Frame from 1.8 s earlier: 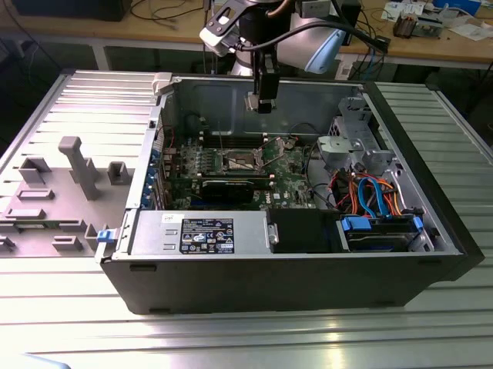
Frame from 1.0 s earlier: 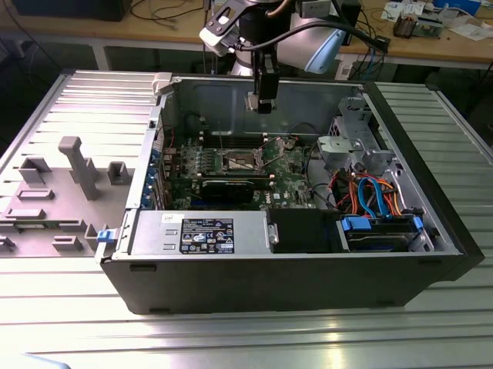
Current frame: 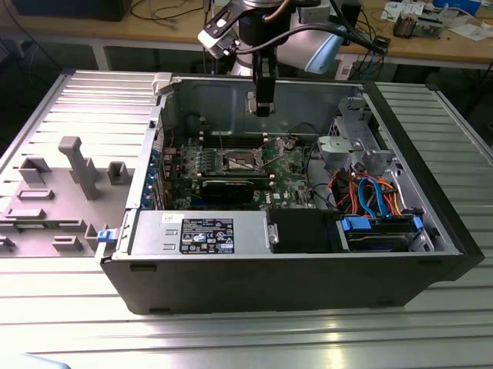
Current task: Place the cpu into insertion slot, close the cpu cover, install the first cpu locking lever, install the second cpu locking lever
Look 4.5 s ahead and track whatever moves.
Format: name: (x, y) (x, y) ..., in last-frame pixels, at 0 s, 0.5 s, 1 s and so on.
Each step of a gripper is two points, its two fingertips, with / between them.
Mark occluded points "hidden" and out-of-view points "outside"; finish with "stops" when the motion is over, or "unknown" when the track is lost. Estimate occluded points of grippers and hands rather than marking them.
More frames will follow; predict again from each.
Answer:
silver CPU chip: (260, 104) (260, 104) (260, 105) (260, 106) (259, 107) (258, 110) (256, 112) (255, 115) stops
gripper: (262, 115)/(261, 101) (262, 116)/(261, 101) (262, 116)/(260, 101) (262, 118)/(260, 103) (262, 118)/(260, 103) (261, 118)/(260, 103) (261, 118)/(260, 103) (256, 126)/(255, 111) stops

